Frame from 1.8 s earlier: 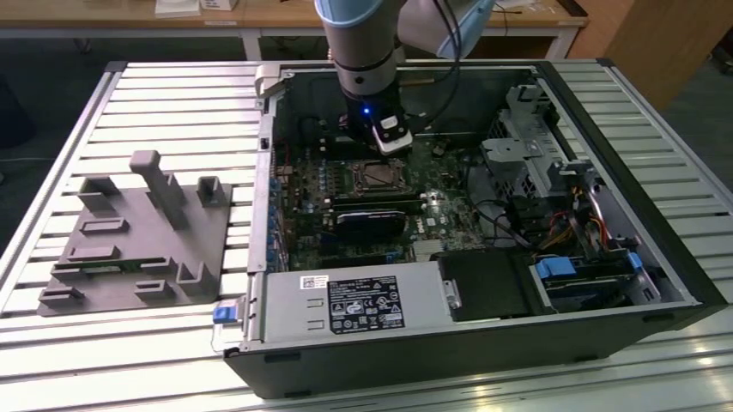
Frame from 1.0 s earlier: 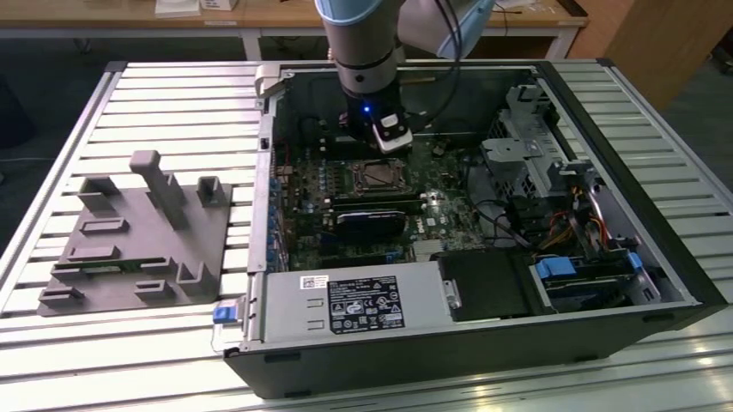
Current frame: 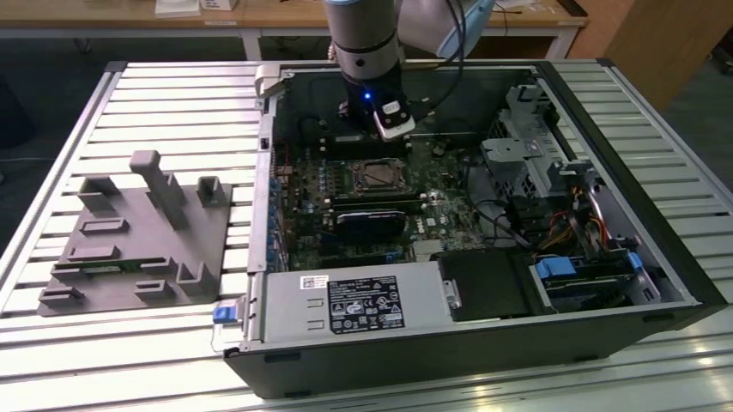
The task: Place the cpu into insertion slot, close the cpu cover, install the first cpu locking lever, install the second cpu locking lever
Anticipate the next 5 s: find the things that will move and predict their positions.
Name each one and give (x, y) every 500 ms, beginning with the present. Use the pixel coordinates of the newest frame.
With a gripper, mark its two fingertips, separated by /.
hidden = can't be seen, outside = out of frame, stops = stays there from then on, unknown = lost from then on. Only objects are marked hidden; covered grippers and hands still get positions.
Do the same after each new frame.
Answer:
gripper: (385, 150)/(384, 150) (384, 151)/(383, 151) (382, 154)/(381, 154) (381, 158)/(381, 158) (381, 164)/(380, 164) (381, 169)/(380, 169) stops

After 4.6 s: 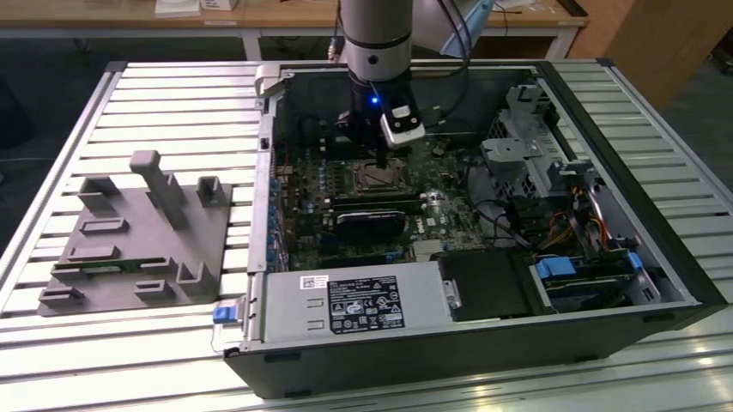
gripper: (382, 170)/(382, 170) (382, 169)/(382, 169) (382, 169)/(382, 169) (382, 168)/(382, 168) (383, 167)/(382, 167) (383, 167)/(382, 167) (383, 168)/(383, 168) (384, 171)/(384, 171) (386, 176)/(385, 176) (387, 180)/(386, 180) (388, 184)/(387, 184)

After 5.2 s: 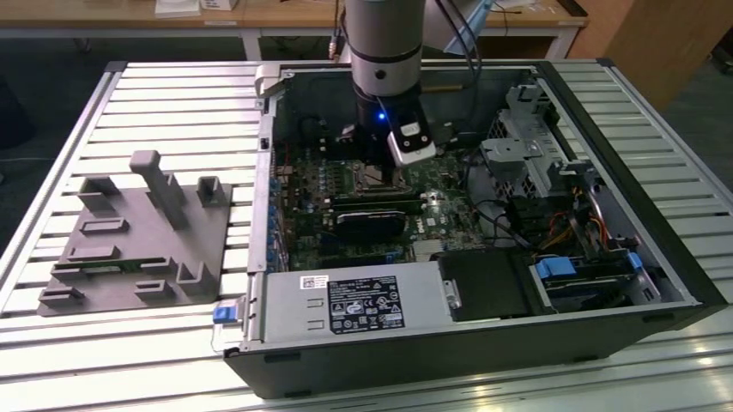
gripper: (388, 185)/(387, 185) (387, 187)/(387, 187) (384, 189)/(384, 189) (379, 190)/(379, 190) (375, 191)/(375, 191) (371, 192)/(370, 192) (367, 194)/(366, 194) stops

